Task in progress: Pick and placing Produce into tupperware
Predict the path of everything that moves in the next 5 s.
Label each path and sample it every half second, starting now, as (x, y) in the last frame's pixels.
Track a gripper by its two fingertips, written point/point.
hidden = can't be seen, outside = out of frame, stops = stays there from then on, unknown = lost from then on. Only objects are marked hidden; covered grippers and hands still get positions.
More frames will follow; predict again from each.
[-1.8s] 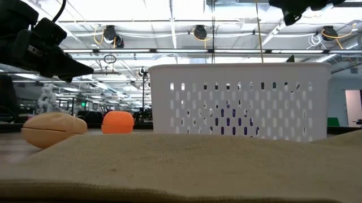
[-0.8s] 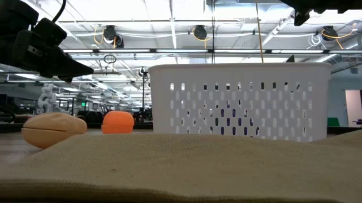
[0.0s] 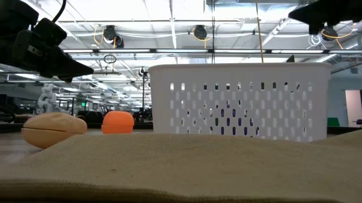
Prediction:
robot's left gripper: (92, 72)/(91, 71) (92, 72)/(91, 72) (92, 72)/(91, 72) (92, 72)/(91, 72) (92, 73)/(91, 72) (92, 73)/(91, 72) (92, 73)/(91, 72) (91, 75)/(90, 75) (91, 64)/(90, 63) (92, 51)/(91, 50) (93, 38)/(92, 36)
robot's right gripper: (291, 21)/(291, 21) (299, 16)/(299, 16) (299, 13)/(299, 13) (299, 16)/(299, 16) (293, 32)/(293, 32) (290, 45)/(290, 45) (291, 49)/(291, 49) (290, 53)/(290, 53) stops

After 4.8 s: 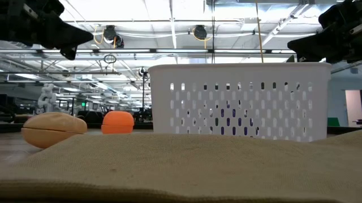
robot's left gripper: (93, 38)/(92, 36) (93, 33)/(93, 32) (96, 29)/(95, 27) (110, 17)/(110, 15) (124, 14)/(124, 13) (127, 33)/(127, 31) (122, 29)/(122, 28) (121, 41)/(120, 40) (117, 41)/(116, 40) (122, 47)/(116, 38) (122, 60)/(110, 46)

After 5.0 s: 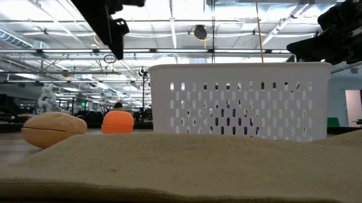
orange toy fruit: (118, 125) (118, 125) (118, 125) (118, 125) (118, 125) (119, 125) (121, 122) (123, 110) (132, 78) (138, 55) (136, 55)
robot's left gripper: (122, 60)/(110, 46) (132, 87)/(118, 77) (136, 102)/(123, 98) (131, 119)/(119, 119) (130, 129)/(118, 131) (129, 131)/(117, 136) (127, 132)/(120, 135) (126, 121)/(116, 123) (142, 82)/(133, 79) (144, 65)/(135, 60) (142, 66)/(133, 61)

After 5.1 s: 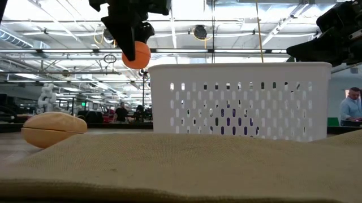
orange toy fruit: (136, 55) (139, 58) (151, 47) (163, 40) (180, 47) (198, 73) (211, 75) (214, 91) (214, 113) (214, 113) (216, 119)
purple toy produce: (236, 121) (236, 121) (236, 121) (236, 121) (236, 121) (236, 121) (237, 121) (239, 121) (255, 122) stops
robot's left gripper: (143, 66)/(134, 62) (144, 68)/(137, 65) (156, 57)/(149, 50) (167, 51)/(161, 42) (183, 57)/(174, 48) (208, 83)/(199, 78) (216, 84)/(210, 77) (221, 100)/(215, 93) (220, 123)/(214, 121) (222, 122)/(216, 120) (221, 122)/(213, 120)

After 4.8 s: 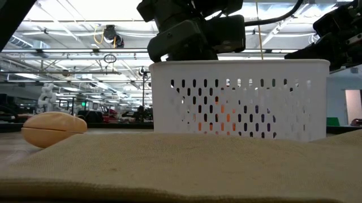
robot's left gripper: (221, 123)/(214, 121) (219, 102)/(210, 95) (230, 54)/(224, 41) (225, 49)/(225, 48) (225, 49)/(225, 49) (220, 51)/(220, 51) outside outside outside outside (111, 26)/(111, 26)
robot's right gripper: (287, 67)/(287, 67) (287, 67)/(287, 67) (287, 67)/(287, 67) (288, 67)/(288, 67) (288, 67)/(288, 67) (288, 67)/(288, 67) (288, 68)/(288, 68) (288, 69)/(288, 69) (287, 68)/(287, 68) (286, 62)/(286, 62) (287, 57)/(287, 57)

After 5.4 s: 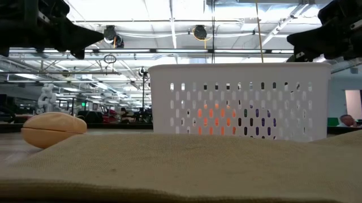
robot's left gripper: (103, 35)/(103, 35) (94, 46)/(94, 46) (89, 45)/(89, 45) (84, 17)/(84, 17) outside outside outside outside outside (111, 1)/(111, 1) (99, 8)/(99, 8)

